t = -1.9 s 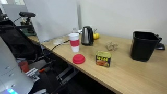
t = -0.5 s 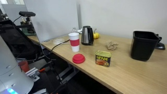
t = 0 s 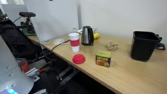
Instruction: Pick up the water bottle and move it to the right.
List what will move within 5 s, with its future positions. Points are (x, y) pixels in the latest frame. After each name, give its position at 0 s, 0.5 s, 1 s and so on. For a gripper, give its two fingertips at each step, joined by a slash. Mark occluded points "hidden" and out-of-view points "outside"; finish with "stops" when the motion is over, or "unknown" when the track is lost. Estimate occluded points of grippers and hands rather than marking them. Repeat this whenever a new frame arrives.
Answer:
gripper: outside/(52, 0) outside/(52, 0) outside/(50, 1) (58, 6)/(52, 8) (62, 12)/(58, 13) (67, 20)/(63, 20) (70, 23)/(66, 23) (70, 23)/(66, 23) (68, 23)/(65, 23) (77, 28)/(74, 26) (81, 32)/(79, 30)

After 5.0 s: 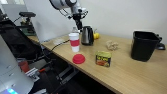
clear plastic water bottle: (75, 36) (75, 36) (75, 36) (75, 36) (75, 36) (75, 36) (75, 36) (75, 36) (75, 36) (75, 32) (75, 29)
gripper: (81, 32)/(79, 30) (79, 30)/(76, 27) (77, 28)/(74, 26) (77, 28)/(74, 26) (77, 28)/(74, 26) (77, 29)/(74, 27) (76, 29)/(73, 28) (75, 30)/(73, 29) (75, 30)/(74, 30) (75, 29)/(74, 29) (74, 23)/(73, 22)

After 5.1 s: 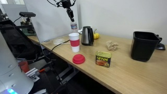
clear plastic water bottle: (75, 28) (77, 24) (80, 19) (83, 19) (85, 18) (92, 20) (99, 22) (100, 26) (99, 31) (97, 34) (97, 35)
gripper: (73, 21)/(72, 21) (73, 18)/(72, 17) (77, 11)/(76, 11) (84, 12)/(83, 11) (84, 12)/(83, 11) (89, 12)/(88, 11) (98, 13)/(98, 12) (99, 21)/(99, 21) (97, 25)/(98, 24) (95, 27)/(96, 26) (94, 27)/(96, 26)

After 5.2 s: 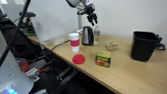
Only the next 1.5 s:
gripper: (94, 26)/(97, 24) (91, 16)/(93, 14) (83, 6)/(83, 5) (82, 5)/(82, 5)

